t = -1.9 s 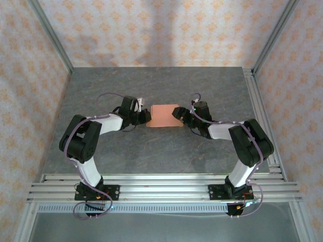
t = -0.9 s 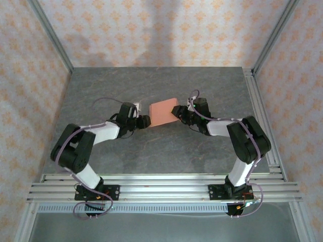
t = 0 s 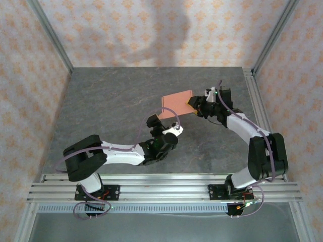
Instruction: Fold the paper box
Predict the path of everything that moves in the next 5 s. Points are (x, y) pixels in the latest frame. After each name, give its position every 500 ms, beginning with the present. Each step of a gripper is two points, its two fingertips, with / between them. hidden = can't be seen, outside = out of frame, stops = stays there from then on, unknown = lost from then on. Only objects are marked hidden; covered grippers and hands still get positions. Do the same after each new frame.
pink paper box: (177, 104) (177, 110) (177, 110) (176, 110) (175, 110) (175, 113) (175, 115) stops
robot's left gripper: (157, 115)/(167, 127) (159, 113)/(168, 123) (160, 115)/(167, 122) (162, 117)/(165, 121) (160, 118)/(162, 120) (160, 120)/(163, 122) (155, 118)/(162, 124) (135, 115)/(149, 120) (139, 112)/(150, 112) (149, 115)/(160, 118) (150, 116)/(160, 119)
robot's right gripper: (186, 103)/(189, 107) (186, 108)/(189, 113) (186, 108)/(188, 113) (186, 107)/(188, 112) (184, 107)/(187, 114) (186, 110)/(187, 112) (187, 112)/(188, 114) (187, 112)/(189, 114) (187, 112)/(188, 115) (185, 117)/(186, 119) (187, 116)/(191, 122)

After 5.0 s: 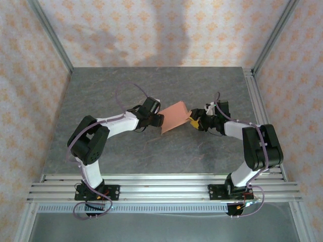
robot's left gripper: (150, 116)/(160, 119) (152, 116)/(162, 119) (164, 110)/(173, 113) (166, 112)/(175, 116) (165, 114)/(175, 117) (155, 114)/(164, 114) (159, 120)/(165, 119) (160, 118)/(163, 118) (160, 116)/(160, 116) stops
robot's right gripper: (187, 116)/(191, 122) (188, 114)/(191, 120) (188, 116)/(192, 122) (195, 116)/(199, 123) (196, 111)/(202, 118) (189, 118)/(194, 122) (189, 119)/(193, 121) (189, 115)/(194, 120) (189, 113)/(194, 120) (184, 116)/(189, 122) (182, 111)/(185, 116)

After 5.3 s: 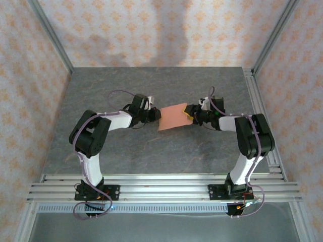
pink paper box: (174, 117) (176, 114) (179, 111) (179, 110) (179, 110) (176, 114) (170, 120) (164, 128) (162, 131) stops
robot's left gripper: (159, 116)/(161, 115) (150, 109)/(165, 114) (163, 115)/(173, 130) (163, 111)/(170, 122) (166, 113)/(169, 118) (163, 116)/(167, 122) (158, 125)/(162, 131) (152, 132)/(155, 138) (152, 134)/(155, 140) stops
robot's right gripper: (183, 111)/(185, 116) (184, 110)/(187, 114) (186, 106)/(188, 111) (187, 106)/(189, 111) (187, 106)/(189, 112) (194, 100)/(197, 109) (196, 103)/(205, 107) (184, 115)/(190, 111) (176, 121)/(180, 116) (175, 120)/(175, 120) (176, 121)/(176, 121)

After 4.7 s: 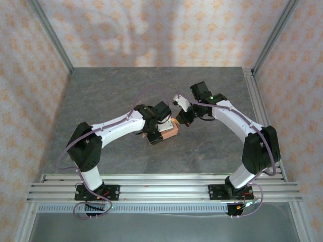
robot's left gripper: (153, 132)/(157, 140) (151, 133)/(156, 141) (152, 133)/(156, 139) (153, 132)/(157, 138) (152, 129)/(159, 138) (144, 117)/(159, 126) (141, 122)/(148, 125) (144, 125)/(146, 126) (146, 126)/(147, 126) (147, 125)/(147, 125) (149, 124)/(149, 124)

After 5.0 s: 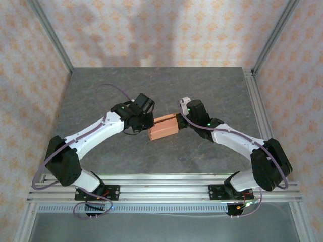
pink paper box: (163, 127) (163, 127) (163, 127) (164, 125) (165, 124) (164, 122) stops
robot's left gripper: (149, 124)/(149, 124) (149, 124)/(149, 124) (149, 125)/(149, 125) (150, 124)/(150, 124) (151, 124)/(151, 124) (153, 127)/(156, 126) (148, 124)/(158, 120) (153, 125)/(156, 124) stops
robot's right gripper: (178, 116)/(178, 115) (177, 116)/(178, 116) (177, 117)/(177, 117) (174, 119)/(182, 115) (170, 108)/(182, 105) (170, 113)/(181, 111) (170, 113)/(180, 111) (171, 113)/(180, 111) (175, 111)/(181, 111) (179, 109)/(179, 109) (177, 109)/(180, 109)

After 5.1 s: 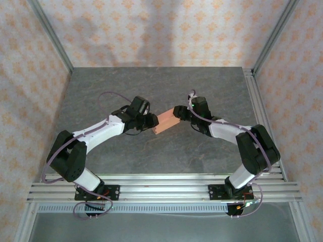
pink paper box: (166, 121) (165, 122) (166, 122) hidden hidden (153, 110) (152, 113) stops
robot's left gripper: (152, 124)/(157, 122) (148, 114)/(163, 117) (159, 111)/(168, 120) (160, 114)/(163, 119) (147, 105)/(151, 110) (149, 106)/(155, 111) (145, 105)/(161, 111) (109, 107)/(129, 108) (101, 115)/(119, 115) (98, 112)/(116, 111) (98, 112)/(116, 111)
robot's right gripper: (174, 110)/(180, 111) (179, 106)/(189, 109) (183, 108)/(193, 110) (184, 107)/(193, 110) (184, 108)/(193, 111) (184, 111)/(194, 113) (186, 110)/(198, 113) (209, 102)/(225, 105) (220, 113)/(237, 118) (220, 110)/(237, 115) (220, 110)/(237, 115)

